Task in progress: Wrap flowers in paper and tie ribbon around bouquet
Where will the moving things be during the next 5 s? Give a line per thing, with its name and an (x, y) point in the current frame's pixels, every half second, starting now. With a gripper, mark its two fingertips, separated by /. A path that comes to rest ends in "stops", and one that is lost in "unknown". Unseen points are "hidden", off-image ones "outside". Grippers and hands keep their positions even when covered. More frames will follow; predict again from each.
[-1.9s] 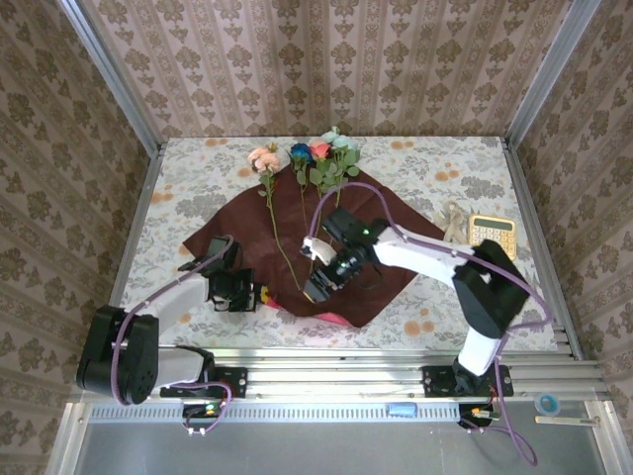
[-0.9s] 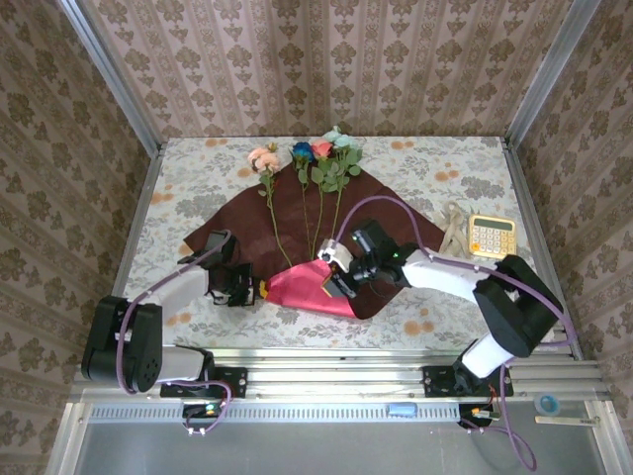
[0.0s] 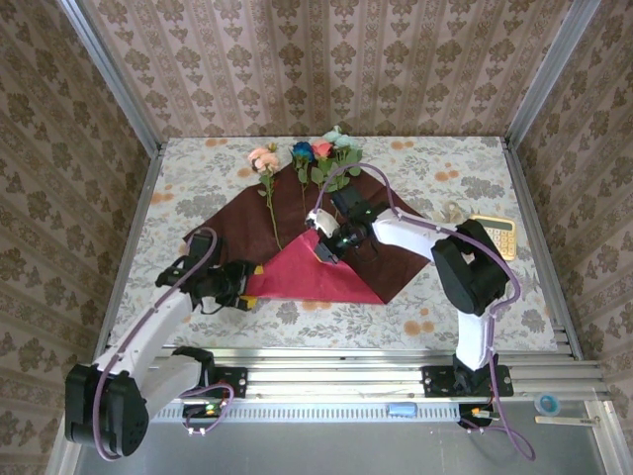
robot's left gripper: (255, 296)/(260, 273) (274, 300)/(280, 281) (273, 287)/(273, 287) (272, 290)/(272, 290) (271, 293)/(271, 293) (269, 288)/(269, 287) (268, 288)/(268, 288) (269, 287)/(269, 287) (284, 294)/(290, 278) (278, 292)/(282, 281) (258, 280)/(259, 279)
robot's right gripper: (317, 254)/(317, 254) (321, 253)/(321, 253) (322, 255)/(325, 252) (328, 285)/(335, 265) (326, 302)/(327, 284) (332, 289)/(332, 289) (343, 287)/(343, 286) (351, 285)/(351, 284) stops

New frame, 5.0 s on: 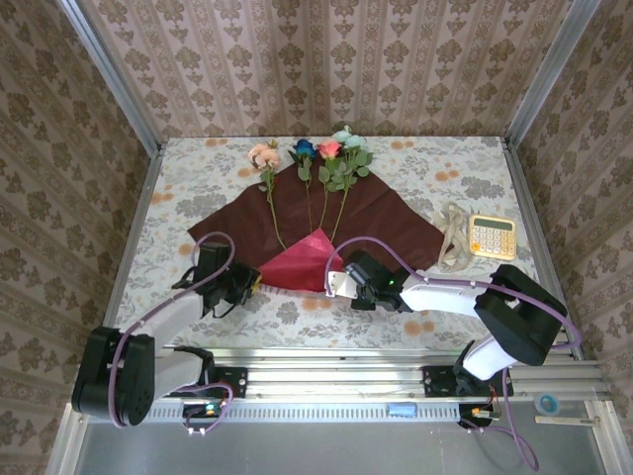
red and brown wrapping paper: (318, 234) (321, 238) (324, 241) (324, 241) (324, 241) (324, 241) (325, 241) (325, 241) (326, 241) (333, 241) (341, 239)
peach flower stem: (274, 207) (275, 206) (276, 206) (276, 206) (278, 206) (280, 206) (295, 203) (306, 203) stops
dark blue rose: (309, 200) (308, 203) (308, 205) (308, 205) (308, 205) (308, 205) (316, 205) (323, 204) stops
robot's left gripper: (257, 281)/(259, 277) (254, 286)/(254, 286) (258, 294)/(259, 294) (262, 297)/(263, 297) (263, 297)/(263, 297) (264, 297)/(264, 296) (264, 296)/(264, 296) (265, 296)/(265, 296) (264, 297)/(264, 296) (266, 291)/(266, 290) (287, 272)/(287, 272)
robot's right gripper: (353, 286)/(353, 285) (354, 294)/(357, 276) (334, 294)/(345, 274) (276, 226)/(292, 220) (278, 223)/(287, 220) (287, 221)/(287, 220) (296, 214)/(297, 214) (301, 211)/(316, 211) (314, 237)/(317, 237) (312, 284)/(313, 285) (313, 284)/(313, 284)

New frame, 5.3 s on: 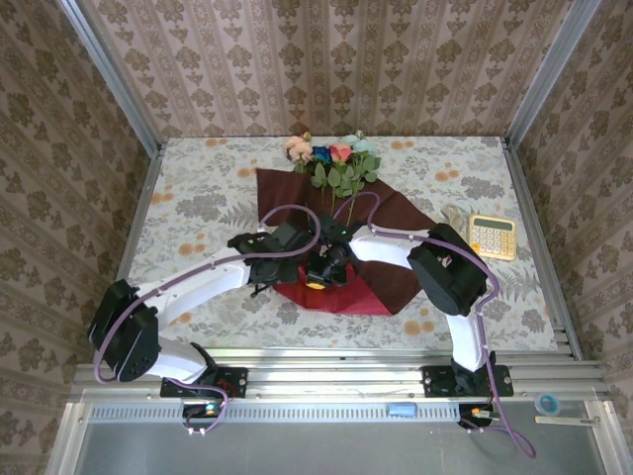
red and brown wrapping paper: (346, 237) (333, 237) (336, 237) (340, 237) (347, 237) (356, 238) stops
robot's left gripper: (267, 271)/(288, 270) (265, 264)/(265, 264) (273, 261)/(273, 260) (275, 261)/(275, 261) (293, 255)/(295, 255) (321, 255)/(326, 258) (331, 264)/(340, 269) (330, 265)/(339, 271) (292, 250)/(313, 250) (300, 280)/(314, 272) (310, 273)/(312, 271)
robot's right gripper: (313, 284)/(313, 284) (312, 283)/(313, 284) (308, 281)/(314, 283) (303, 275)/(304, 275) (307, 263)/(314, 268) (350, 252)/(355, 257) (368, 225)/(379, 239) (351, 233)/(358, 244) (354, 231)/(354, 232) (355, 235)/(355, 236) (359, 236)/(360, 236)

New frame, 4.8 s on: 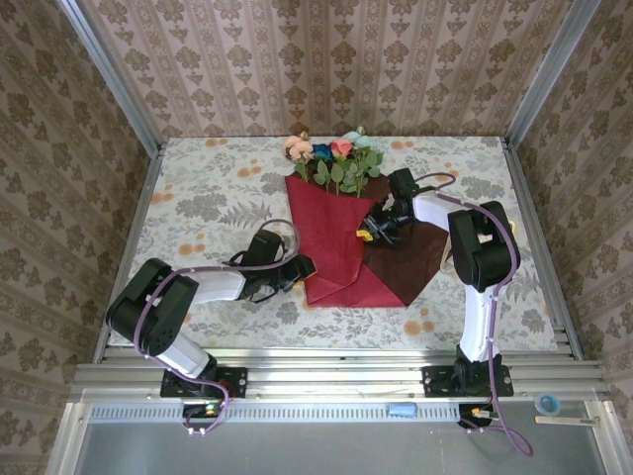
robot's left gripper: (305, 276)/(315, 269) (311, 272)/(311, 272) (311, 271)/(311, 271) (311, 271)/(312, 271) (309, 270)/(310, 270) (306, 272)/(311, 266) (305, 253)/(309, 249) (305, 231)/(307, 227) (303, 212)/(305, 209) (298, 198)/(298, 198) (286, 224)/(292, 215)
robot's right gripper: (359, 234)/(359, 235) (367, 238)/(377, 248) (326, 292)/(339, 312) (306, 284)/(312, 304) (312, 284)/(313, 288) (314, 285)/(314, 286) (317, 284)/(317, 285) (319, 282)/(319, 283) (320, 281)/(320, 282) (317, 284)/(318, 285) (316, 287)/(322, 305)

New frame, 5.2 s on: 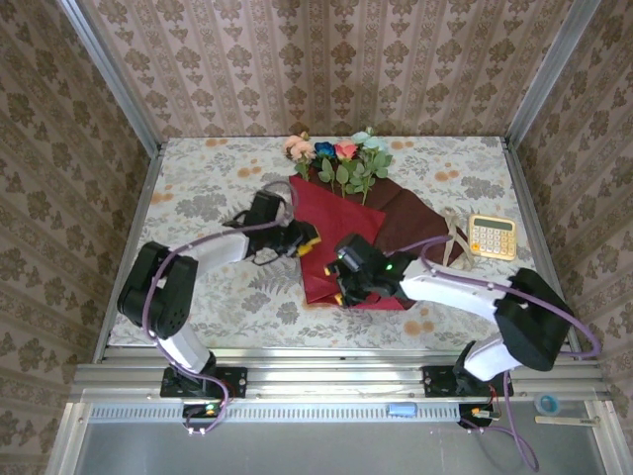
red and brown wrapping paper: (364, 237) (363, 237) (363, 237) (361, 237) (357, 237) (352, 236) (342, 230) (331, 225) (329, 222) (324, 220) (322, 224)
pale blue flower stem: (365, 191) (365, 191) (365, 191) (365, 191) (364, 191) (363, 191) (359, 190) (355, 189) stops
beige ribbon: (456, 242) (456, 242) (456, 242) (455, 242) (451, 242) (447, 242) stops
robot's left gripper: (310, 245)/(317, 238) (341, 276)/(349, 272) (367, 276)/(376, 273) (360, 282)/(367, 280) (359, 281)/(366, 279) (346, 273)/(354, 270) (326, 274)/(332, 270) (328, 276)/(333, 273) (302, 265)/(307, 261) (298, 274)/(301, 271) (298, 273)/(302, 269)
robot's right gripper: (330, 273)/(338, 294) (412, 250)/(422, 267) (431, 255)/(439, 263) (454, 267)/(464, 277) (418, 273)/(432, 286) (418, 281)/(419, 282) (392, 248)/(392, 248) (360, 224)/(360, 225) (345, 217)/(346, 217) (301, 222)/(302, 222) (282, 235)/(282, 235)

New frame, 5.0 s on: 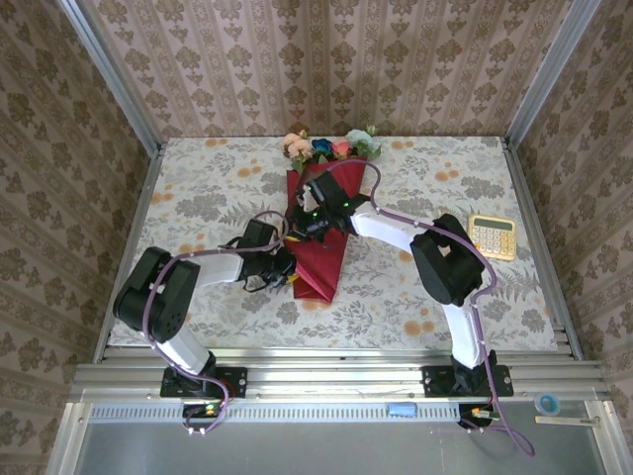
red and brown wrapping paper: (322, 224) (316, 231) (311, 237) (309, 237) (309, 238) (309, 238) (309, 238) (304, 238) (301, 238) (299, 239) (293, 241)
peach flower stem: (302, 201) (298, 205) (295, 209) (294, 209) (294, 209) (294, 209) (294, 209) (294, 209) (294, 209) (292, 209) (286, 211)
dark blue rose: (321, 199) (316, 203) (312, 208) (311, 208) (311, 208) (311, 208) (311, 208) (311, 208) (311, 208) (309, 208) (303, 211)
coral pink rose: (332, 200) (327, 204) (322, 209) (322, 209) (322, 210) (322, 210) (322, 210) (322, 210) (322, 210) (320, 210) (314, 212)
pale blue flower stem: (350, 188) (346, 192) (342, 196) (342, 197) (342, 197) (342, 197) (342, 197) (342, 197) (342, 197) (340, 197) (331, 199)
robot's left gripper: (298, 273)/(302, 269) (268, 272)/(271, 266) (256, 273)/(261, 263) (259, 245)/(265, 233) (247, 246)/(250, 239) (266, 291)/(273, 280) (274, 288)/(274, 287) (273, 288)/(273, 288) (271, 292)/(271, 291) (270, 293)/(270, 293) (267, 299)/(267, 299)
robot's right gripper: (282, 235)/(282, 235) (279, 238)/(280, 238) (272, 254)/(272, 255) (263, 258)/(275, 262) (259, 258)/(274, 263) (259, 257)/(274, 262) (261, 256)/(277, 262) (314, 204)/(329, 215) (332, 256)/(343, 265) (321, 258)/(331, 266) (316, 257)/(320, 261)

